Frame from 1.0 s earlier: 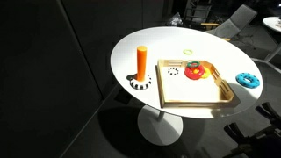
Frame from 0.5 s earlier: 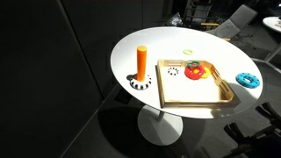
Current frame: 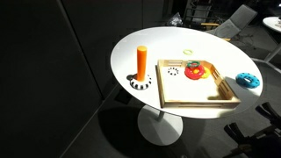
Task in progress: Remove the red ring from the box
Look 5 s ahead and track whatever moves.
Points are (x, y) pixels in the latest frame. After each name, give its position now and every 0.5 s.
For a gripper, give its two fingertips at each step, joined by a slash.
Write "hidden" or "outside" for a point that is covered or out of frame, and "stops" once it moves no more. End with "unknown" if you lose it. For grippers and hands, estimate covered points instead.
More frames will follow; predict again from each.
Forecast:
dark green ring: (193, 65) (193, 65) (193, 65) (193, 65) (193, 65) (193, 65) (193, 65) (193, 65) (190, 64) (186, 64) (182, 64)
gripper: outside (274, 33)/(253, 33) (249, 42)/(231, 46) (240, 46)/(223, 50) (238, 47)/(222, 51) (227, 56)/(212, 59) (218, 61)/(204, 65) (214, 66)/(201, 70) (210, 65)/(197, 68) (203, 66)/(196, 68) (205, 66)/(193, 68)

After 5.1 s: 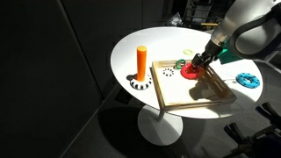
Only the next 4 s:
red ring: (191, 71) (192, 69) (193, 59) (201, 50) (220, 50) (226, 61) (225, 65) (224, 69) (222, 73)
gripper: (205, 66)/(193, 69) (200, 67)/(195, 68) (199, 58)/(195, 59) (209, 49)/(204, 50) (228, 49)/(223, 50) (234, 60)/(229, 60) (240, 62)/(227, 63) (243, 56)/(227, 57) (255, 43)/(239, 44)

